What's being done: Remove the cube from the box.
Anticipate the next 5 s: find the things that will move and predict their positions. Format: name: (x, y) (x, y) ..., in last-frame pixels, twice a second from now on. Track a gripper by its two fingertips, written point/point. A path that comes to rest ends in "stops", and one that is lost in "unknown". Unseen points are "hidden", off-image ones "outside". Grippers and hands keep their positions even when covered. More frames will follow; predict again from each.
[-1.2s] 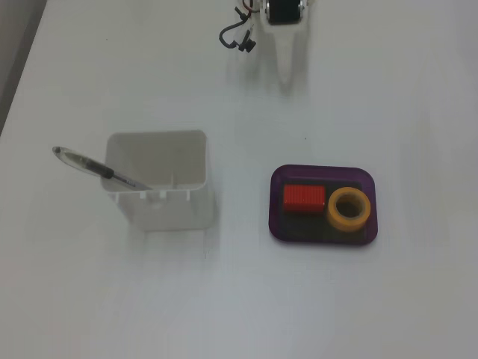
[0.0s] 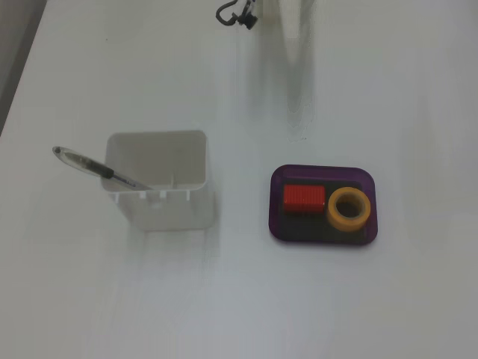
red ribbed block: (304, 199) (304, 199) (304, 199) (304, 198) (306, 191) (306, 160) (303, 91) (294, 102) (305, 123) (306, 128) (308, 133)
gripper: (295, 71)/(295, 71) (359, 110)/(363, 116) (319, 181)/(321, 197) (308, 186)/(309, 203) (309, 193)/(310, 198) (324, 165)/(325, 169) (307, 102)/(308, 106) (298, 106)/(298, 109) (309, 107)/(311, 117) (313, 76)/(316, 81) (289, 85)/(292, 88)

